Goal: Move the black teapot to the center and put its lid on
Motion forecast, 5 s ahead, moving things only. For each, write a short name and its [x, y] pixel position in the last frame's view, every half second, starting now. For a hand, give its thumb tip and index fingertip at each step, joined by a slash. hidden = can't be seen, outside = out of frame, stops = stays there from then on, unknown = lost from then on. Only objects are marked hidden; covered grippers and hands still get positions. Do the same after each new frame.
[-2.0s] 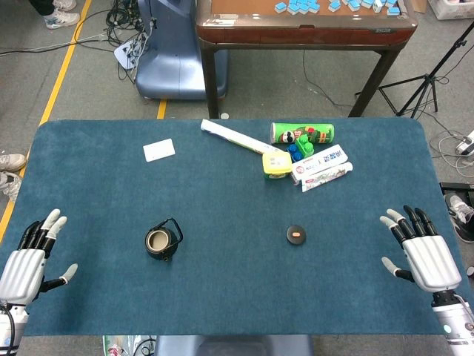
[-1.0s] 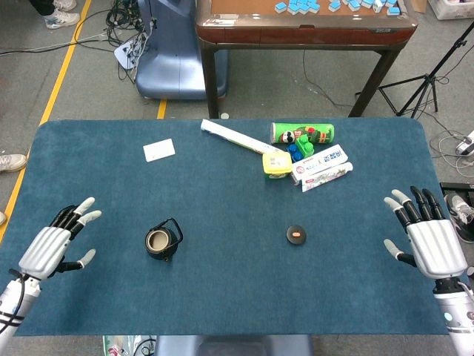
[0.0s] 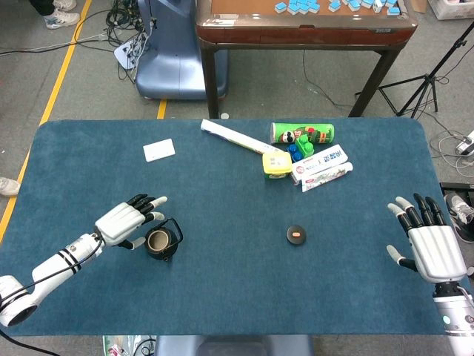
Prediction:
black teapot: [162, 242] [162, 242] [162, 242] [162, 242] [160, 243] [160, 243] [164, 218] [182, 222] [207, 240] [213, 238] [214, 236]
left robot hand: [144, 240]/[163, 217] [157, 237]/[175, 216] [164, 237]/[182, 217] [167, 240]/[182, 223] [167, 237]/[176, 227] [160, 235]/[162, 227] [155, 224]/[152, 217] [171, 221]/[167, 214] [199, 228]/[196, 222] [216, 231]/[214, 224] [218, 232]/[217, 225]
right robot hand: [388, 246]/[389, 205] [393, 247]/[395, 205] [396, 248]/[399, 207] [399, 249]/[403, 208] [400, 249]/[404, 208] [398, 249]/[401, 207] [394, 249]/[397, 207] [391, 251]/[393, 209] [397, 254]/[400, 211] [401, 255]/[405, 214] [405, 257]/[409, 215]

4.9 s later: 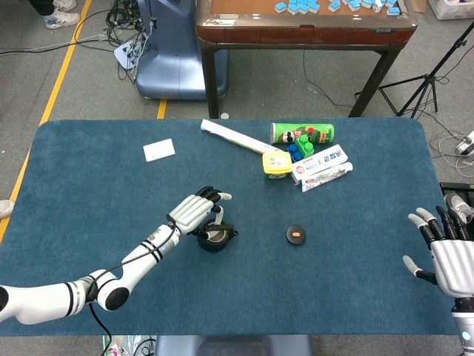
left robot hand: [218, 232]/[218, 225] [216, 232]/[215, 224] [212, 233]/[210, 225] [205, 233]/[220, 191] [199, 225]/[210, 184] [158, 223]/[163, 179] [114, 230]/[111, 185] [91, 245]/[83, 199] [84, 252]/[74, 206] [83, 256]/[72, 209] [80, 255]/[69, 209]
right robot hand: [404, 257]/[409, 215] [405, 257]/[410, 215] [404, 257]/[409, 215] [402, 257]/[407, 214] [402, 257]/[407, 215] [389, 258]/[389, 216] [366, 259]/[359, 222] [328, 261]/[312, 231] [311, 255]/[293, 228] [307, 250]/[290, 225] [304, 247]/[286, 223]

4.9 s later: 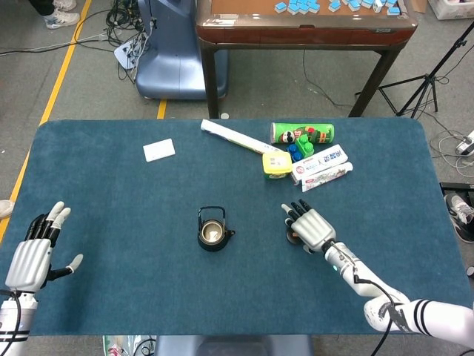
round black teapot lid: [296, 235] [296, 235] [295, 234] [291, 232] [273, 228] [238, 225] [213, 231] stops
left robot hand: [81, 255]/[70, 209] [79, 255]/[66, 209] [78, 254]/[64, 208] [79, 255]/[65, 208] [79, 255]/[65, 209] [76, 256]/[62, 210] [73, 257]/[58, 211] [70, 259]/[54, 212] stops
right robot hand: [304, 247]/[287, 222] [301, 246]/[284, 223] [298, 245]/[283, 223] [293, 243]/[278, 221] [276, 239]/[260, 217] [243, 236]/[225, 215] [220, 240]/[200, 221] [217, 241]/[196, 223] [216, 242]/[195, 223] [218, 242]/[192, 219] [224, 246]/[200, 226]

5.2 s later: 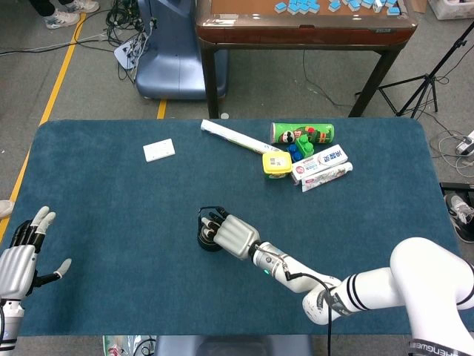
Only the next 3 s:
right robot hand: [227, 248]/[206, 232] [226, 249]/[206, 236] [224, 249]/[206, 236] [220, 248]/[204, 235] [226, 243]/[208, 227] [264, 233]/[244, 206] [301, 227]/[285, 191]

